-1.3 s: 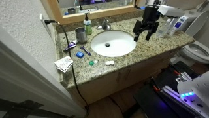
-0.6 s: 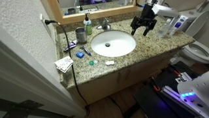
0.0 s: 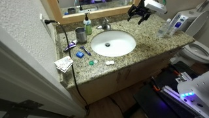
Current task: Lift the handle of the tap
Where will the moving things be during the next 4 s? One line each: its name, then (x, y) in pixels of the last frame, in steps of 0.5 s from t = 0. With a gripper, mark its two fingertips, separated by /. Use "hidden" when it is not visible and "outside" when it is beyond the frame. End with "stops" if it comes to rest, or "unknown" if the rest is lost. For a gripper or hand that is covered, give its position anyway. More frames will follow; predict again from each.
black robot gripper: (128, 21)/(138, 24) (122, 19)/(132, 20) (118, 18)/(128, 19) (111, 19)/(121, 19) (106, 20)/(115, 20) (104, 22)/(113, 22) (104, 23)/(110, 24) (106, 22)/(108, 22) (106, 18)/(108, 18)

